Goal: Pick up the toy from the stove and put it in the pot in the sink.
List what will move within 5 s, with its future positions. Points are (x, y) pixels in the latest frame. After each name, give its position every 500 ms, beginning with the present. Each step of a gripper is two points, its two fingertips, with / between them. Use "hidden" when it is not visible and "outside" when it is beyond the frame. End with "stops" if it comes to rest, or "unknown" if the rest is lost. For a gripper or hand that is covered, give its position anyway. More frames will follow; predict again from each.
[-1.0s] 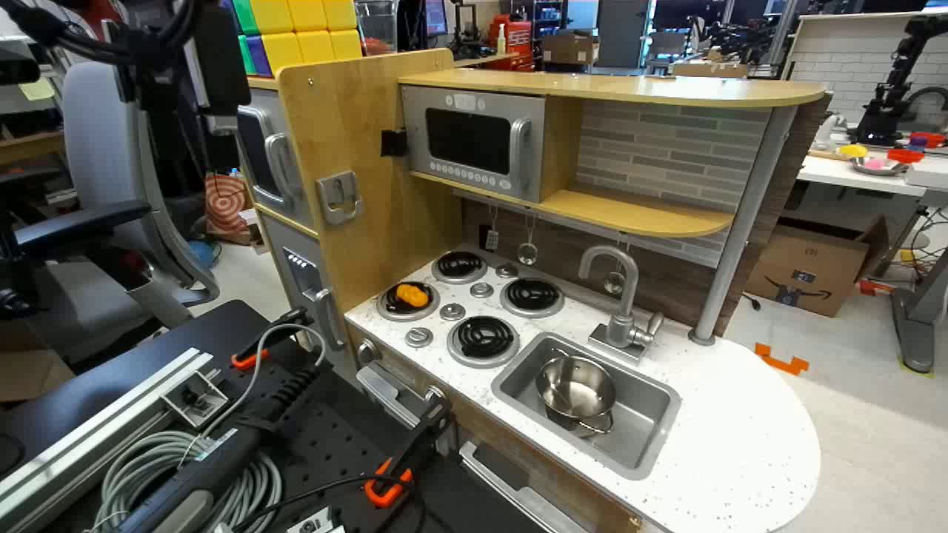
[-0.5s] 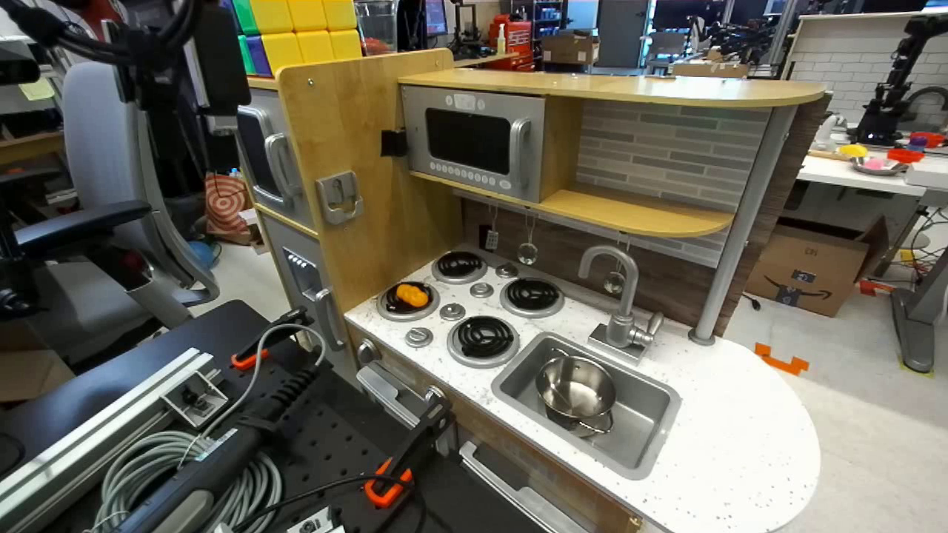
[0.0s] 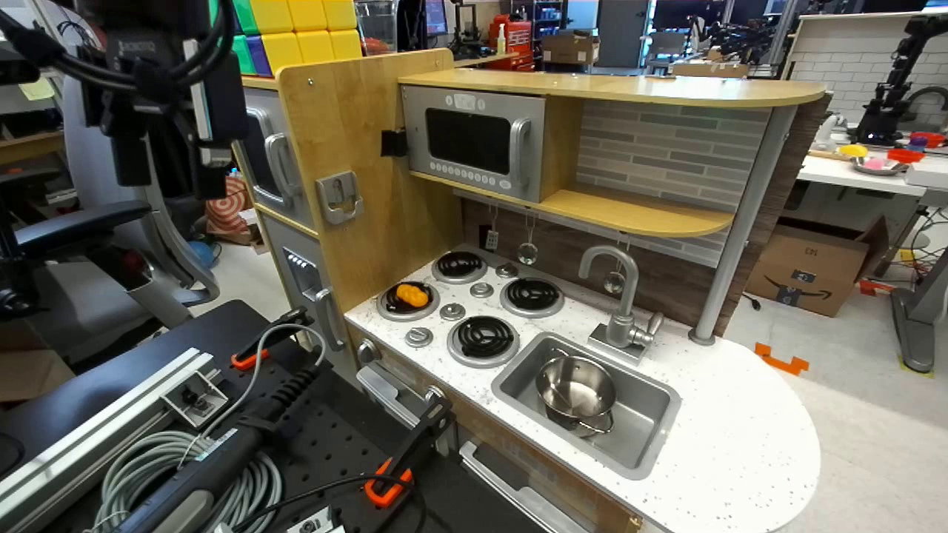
gripper: (211, 199)/(140, 187) (251, 249)/(137, 244) (287, 256)/(154, 265) (347, 256)/(252, 272) (379, 269)/(308, 280) (394, 251)/(328, 263) (434, 246)/(367, 271) (417, 254)/(355, 286) (438, 254)/(388, 290) (419, 283)/(375, 309) (414, 275)/(371, 296)

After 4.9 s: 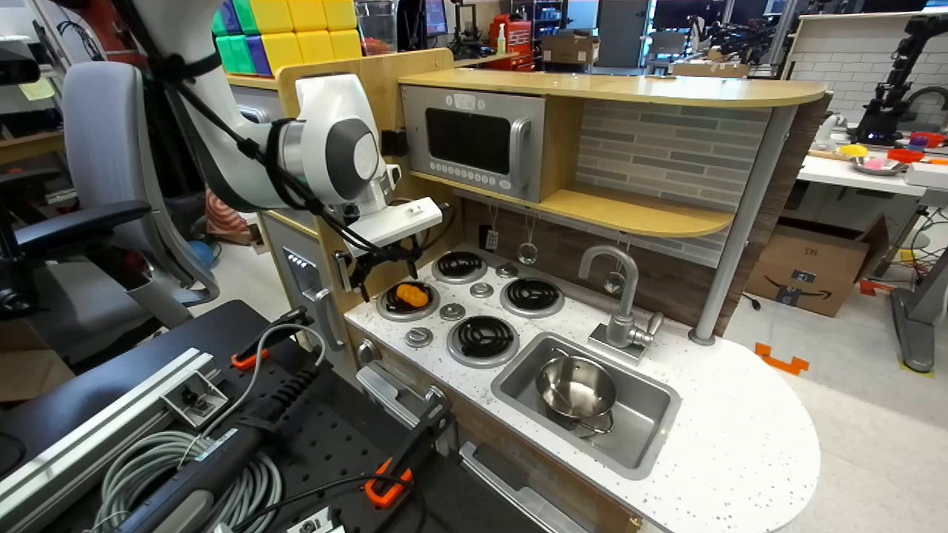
orange plush toy: (412, 296) (412, 296) (412, 296) (411, 296) (405, 297) (400, 299) (441, 271) (507, 294) (579, 361) (568, 395) (575, 387)
gripper: (413, 276)/(369, 297) (437, 280)/(397, 306) (434, 291)/(399, 317) (431, 287)/(398, 311) (421, 297)/(394, 312) (412, 303)/(394, 311) (450, 276)/(432, 282) (520, 300)/(499, 306) (593, 377)/(567, 377) (586, 434)/(559, 429) (562, 410)/(537, 405)

